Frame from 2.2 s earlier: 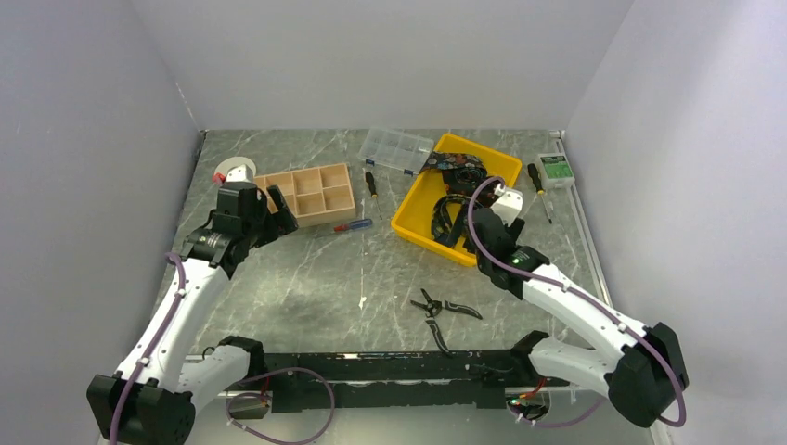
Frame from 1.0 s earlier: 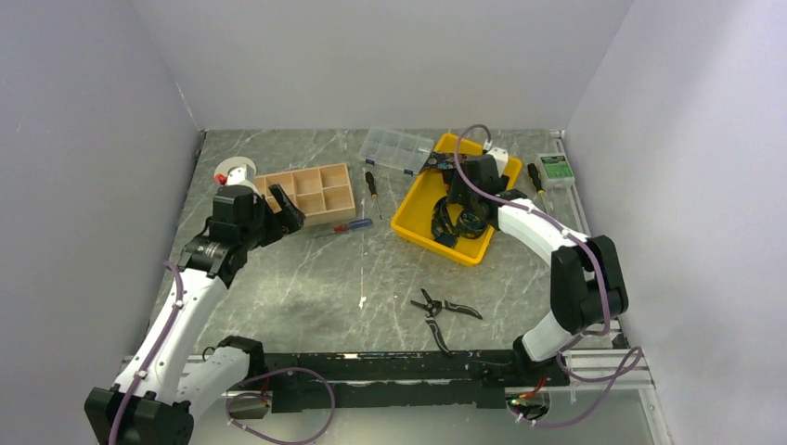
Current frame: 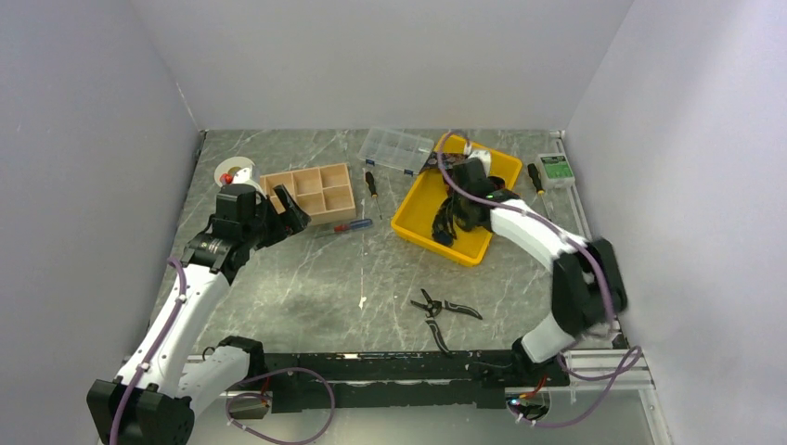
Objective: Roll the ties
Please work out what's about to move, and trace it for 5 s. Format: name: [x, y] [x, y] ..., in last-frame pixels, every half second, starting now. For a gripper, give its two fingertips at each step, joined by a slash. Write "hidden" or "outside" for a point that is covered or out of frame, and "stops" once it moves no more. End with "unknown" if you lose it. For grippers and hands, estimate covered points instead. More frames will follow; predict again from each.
blue tie with yellow flowers: [456, 218] [448, 210] [414, 228] [378, 243] [388, 258] [385, 261] [433, 225] [410, 252] [388, 284] [396, 290] [396, 290]
robot's left gripper: [280, 230]/[308, 217] [305, 196]/[328, 193] [358, 205]/[364, 231] [349, 204]/[354, 242] [353, 202]/[352, 246] [352, 205]/[355, 250] [296, 200]/[325, 224] [225, 221]/[264, 215] [194, 241]/[231, 229] [290, 229]/[320, 230] [357, 238]/[380, 250]
robot's right gripper: [460, 206]/[462, 206] [446, 163]/[448, 162] [384, 203]/[386, 201] [370, 209]/[369, 205] [379, 247]/[376, 243] [370, 247]/[367, 244] [451, 164]/[455, 163] [397, 210]/[401, 209] [329, 275]/[358, 249] [387, 241]/[419, 233] [402, 272]/[431, 264]

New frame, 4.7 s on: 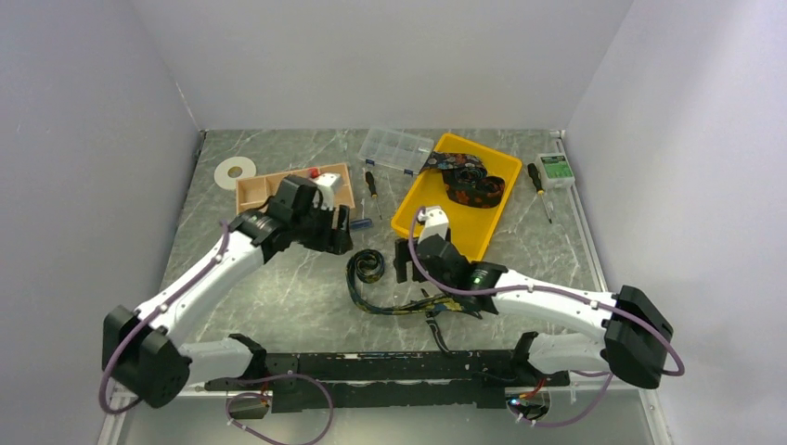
blue tie with yellow flowers: [396, 290] [396, 290] [396, 290] [394, 290] [392, 289] [390, 287] [387, 283] [383, 272] [432, 233] [443, 224] [429, 220]
robot's left gripper: [329, 240]/[353, 246] [341, 242]/[366, 253] [296, 248]/[326, 246] [289, 259]/[319, 254] [286, 263]/[315, 256] [286, 263]/[315, 257] [287, 263]/[316, 257] [284, 265]/[312, 259] [254, 229]/[283, 227] [323, 226]/[342, 253] [363, 227]/[369, 264]
robot's right gripper: [395, 260]/[425, 253] [401, 279]/[430, 272] [418, 278]/[447, 296] [400, 296]/[426, 321] [413, 282]/[431, 303] [411, 277]/[423, 290] [423, 272]/[436, 286] [425, 264]/[426, 264] [424, 169]/[425, 169] [441, 168]/[442, 167] [429, 164]/[430, 163]

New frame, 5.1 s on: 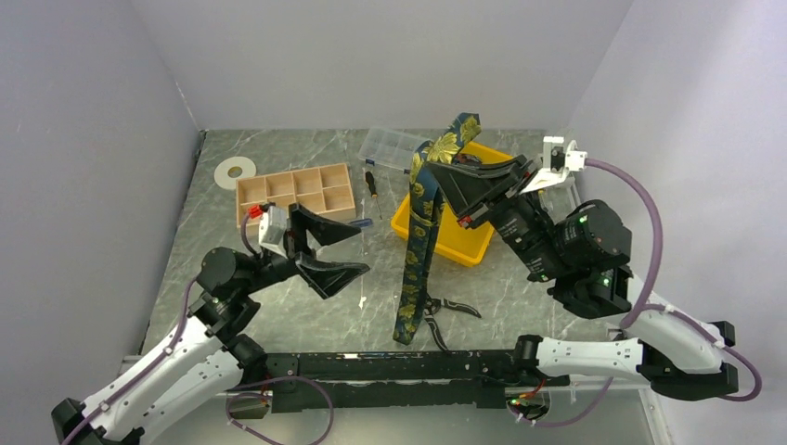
blue tie with yellow flowers: [425, 218] [302, 199] [316, 251] [396, 290] [409, 293] [415, 293] [420, 293] [426, 293] [432, 293] stops
robot's left gripper: [360, 229]/[368, 264] [143, 229]/[172, 243] [165, 234]/[201, 231] [259, 235]/[290, 230] [277, 245]/[303, 238] [265, 257]/[293, 245] [282, 283]/[307, 272] [300, 287]/[319, 280] [302, 292]/[320, 286] [296, 290]/[312, 283] [295, 288]/[310, 280]
robot's right gripper: [430, 161]/[431, 160] [256, 135]/[257, 134] [365, 197]/[366, 197] [477, 258]/[478, 259] [516, 272]/[527, 287] [470, 224]/[505, 241] [381, 282]/[407, 273] [368, 285]/[387, 276] [372, 280]/[391, 272] [377, 300]/[388, 292] [384, 290]/[384, 290]

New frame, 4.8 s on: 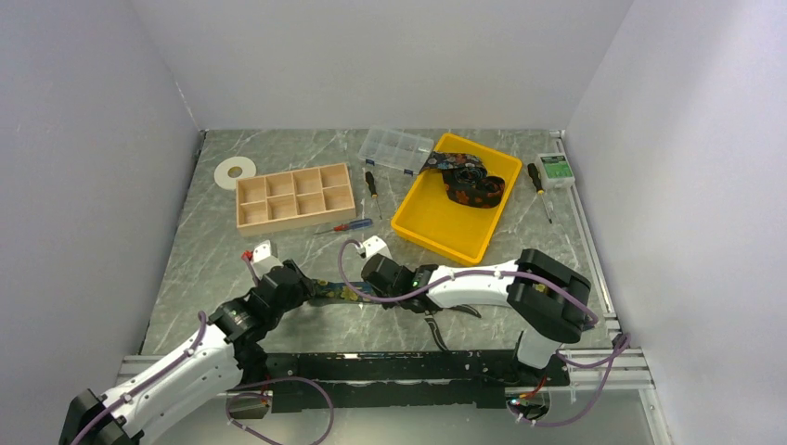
robot's left gripper: [295, 288]/[311, 281] [290, 288]/[308, 279] [285, 292]/[306, 281] [287, 290]/[308, 279] [321, 268]/[322, 268] [304, 280]/[304, 280] [296, 286]/[296, 286] [286, 285]/[296, 276] [282, 293]/[297, 280] [287, 288]/[296, 279] [287, 290]/[298, 281]
robot's right gripper: [383, 292]/[384, 291] [374, 277]/[375, 276] [377, 279]/[377, 279] [373, 285]/[383, 278] [371, 271]/[374, 269] [372, 276]/[375, 274] [369, 279]/[373, 277] [339, 278]/[342, 276] [329, 290]/[330, 289] stops

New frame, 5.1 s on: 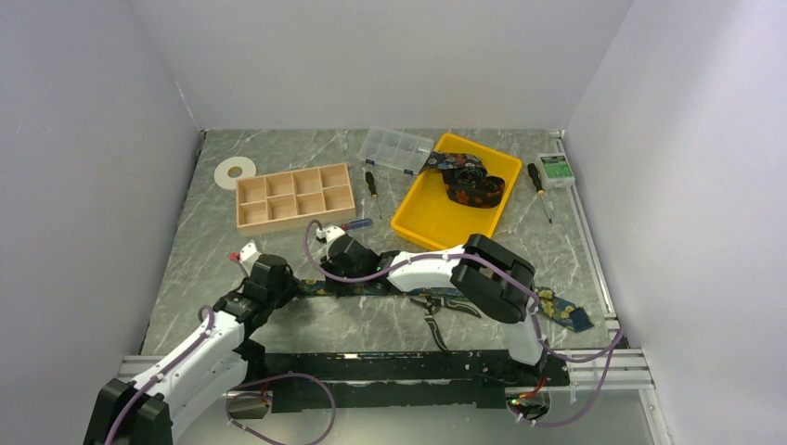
robot's left gripper: [289, 289]/[298, 281] [294, 282]/[297, 280] [300, 284]/[300, 284] [284, 287]/[300, 276] [285, 289]/[301, 278] [292, 287]/[307, 279] [295, 293]/[311, 284] [300, 291]/[306, 288] [305, 284]/[305, 284] stops

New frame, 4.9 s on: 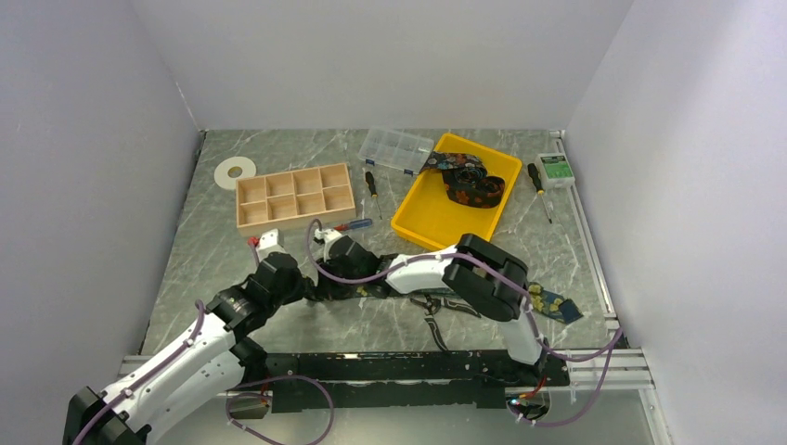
robot's left gripper: [304, 281]/[304, 281] [302, 278]/[302, 278] [302, 279]/[302, 279] [307, 282]/[307, 282] [328, 282]/[328, 282] [335, 285]/[335, 285] [341, 289]/[346, 289] [340, 287]/[352, 289] [322, 277]/[338, 275] [303, 283]/[320, 274] [306, 294]/[322, 285]
robot's right gripper: [317, 293]/[318, 293] [326, 290]/[328, 289] [312, 291]/[314, 290] [342, 273]/[349, 271] [371, 274]/[379, 271] [380, 275]/[388, 273] [382, 275]/[391, 272] [381, 276]/[391, 273] [360, 283]/[374, 279] [337, 284]/[347, 282] [341, 290]/[347, 288]

